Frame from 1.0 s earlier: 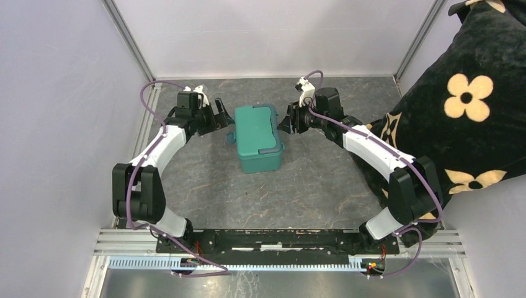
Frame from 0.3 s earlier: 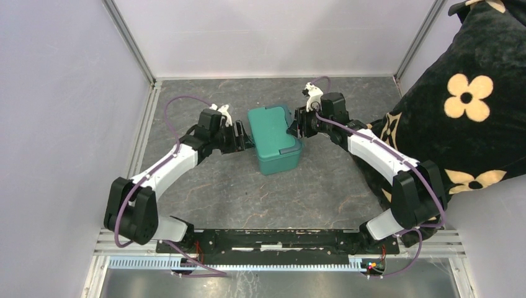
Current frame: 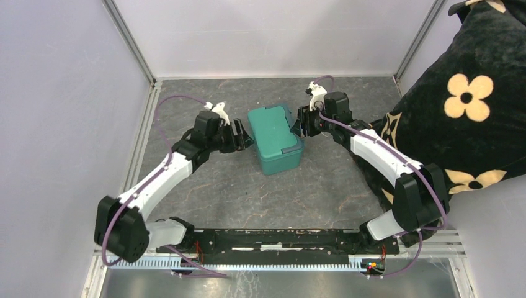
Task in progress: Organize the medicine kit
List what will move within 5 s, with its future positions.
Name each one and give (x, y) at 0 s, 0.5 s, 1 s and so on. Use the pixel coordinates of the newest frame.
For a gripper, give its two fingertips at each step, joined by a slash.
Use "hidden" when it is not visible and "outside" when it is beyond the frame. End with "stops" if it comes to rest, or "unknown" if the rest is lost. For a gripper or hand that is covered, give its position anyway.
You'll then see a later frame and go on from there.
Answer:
robot's right gripper: (291, 129)/(300, 126) (295, 129)/(311, 124) (289, 133)/(304, 129) (286, 131)/(297, 128) (281, 134)/(291, 131) (278, 137)/(289, 134) stops

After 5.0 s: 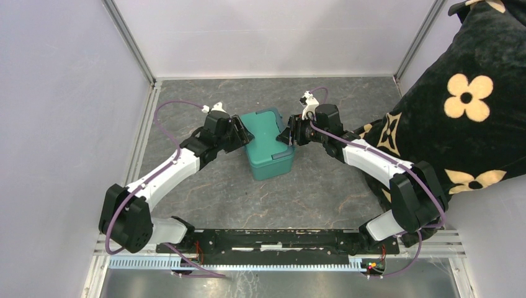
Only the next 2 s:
robot's left gripper: (242, 143)/(254, 138) (241, 144)/(257, 137) (195, 122)/(217, 113) (178, 147)/(201, 139) (179, 147)/(202, 139)
robot's right gripper: (277, 139)/(287, 136) (277, 137)/(288, 135) (306, 116)/(326, 109) (330, 154)/(354, 148) (330, 154)/(353, 148)

